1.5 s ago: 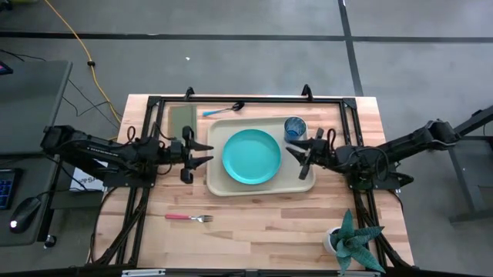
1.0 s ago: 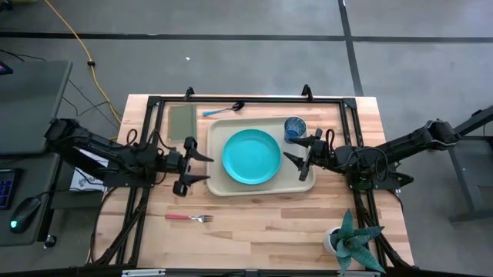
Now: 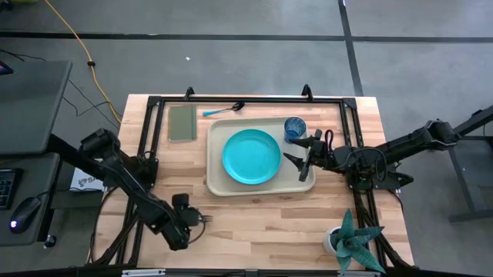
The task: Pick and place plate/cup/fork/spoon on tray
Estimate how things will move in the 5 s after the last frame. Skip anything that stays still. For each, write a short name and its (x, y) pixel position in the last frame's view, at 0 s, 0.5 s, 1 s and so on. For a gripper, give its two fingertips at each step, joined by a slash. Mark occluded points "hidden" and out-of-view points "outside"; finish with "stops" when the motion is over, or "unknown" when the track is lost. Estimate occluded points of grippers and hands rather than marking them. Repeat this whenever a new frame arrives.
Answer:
fork with pink handle: (190, 218) hidden hidden hidden hidden (211, 163) (215, 145) (218, 150) stops
robot's left gripper: (191, 216)/(191, 230) (193, 213)/(193, 226) (192, 212)/(192, 225) (190, 216)/(190, 217) (197, 204)/(197, 204) (217, 156)/(217, 156) (217, 141)/(217, 141) (220, 148)/(220, 148) (217, 148)/(217, 148) (214, 148)/(217, 148) (214, 142)/(218, 143)

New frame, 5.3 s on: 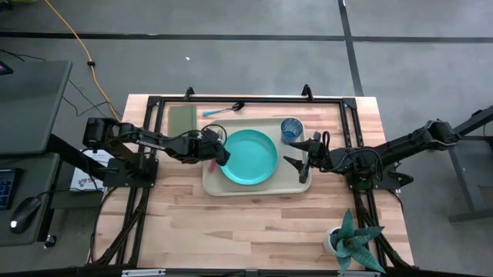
robot's left gripper: (216, 142)/(219, 144) (215, 154)/(215, 154) (225, 159)/(225, 159) (223, 138)/(223, 138) (230, 134)/(230, 134) (223, 130)/(223, 130) (218, 110)/(218, 110) (217, 101)/(218, 102) (227, 104)/(230, 111) (228, 105)/(231, 112) (227, 109)/(228, 114)
robot's right gripper: (284, 156)/(289, 145) (284, 156)/(289, 145) (284, 156)/(289, 145) (284, 156)/(289, 145) (284, 156)/(289, 145) (284, 156)/(289, 145) (284, 156)/(289, 145) (284, 153)/(289, 142) (285, 142)/(291, 132) stops

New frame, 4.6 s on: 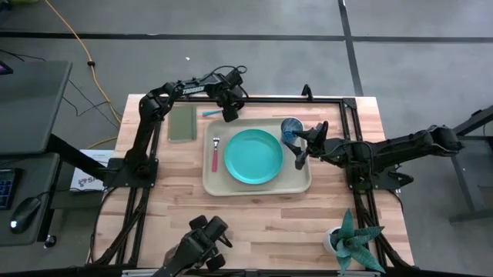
spoon with blue handle: (224, 109) (228, 106) (231, 102) (231, 106) (221, 136) (224, 140) (226, 144) (223, 145) (224, 150) stops
robot's left gripper: (228, 106)/(230, 113) (227, 110)/(228, 112) (226, 99)/(226, 99) (237, 101)/(237, 101) (223, 135)/(223, 135) (222, 141)/(222, 141) (230, 140)/(230, 140) (226, 141)/(226, 141) stops

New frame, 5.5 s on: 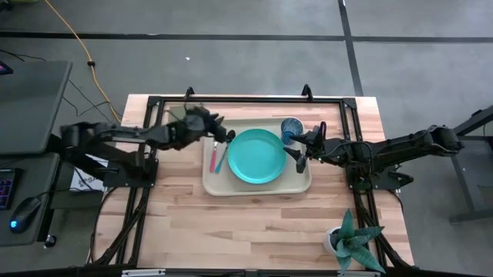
robot's left gripper: (220, 116)/(224, 119) (226, 151)/(228, 157) (221, 155)/(222, 161) (206, 158)/(205, 163) (193, 154)/(193, 154) (190, 158)/(190, 158) (194, 166)/(194, 166) (195, 159)/(195, 159) stops
robot's right gripper: (283, 148)/(289, 138) (283, 147)/(288, 137) (281, 152)/(285, 141) (281, 152)/(285, 141) (281, 152)/(285, 141) (281, 152)/(285, 141) (282, 155)/(286, 144) (293, 146)/(295, 141) (304, 156)/(304, 156) (314, 155)/(314, 155) (309, 162)/(309, 162)

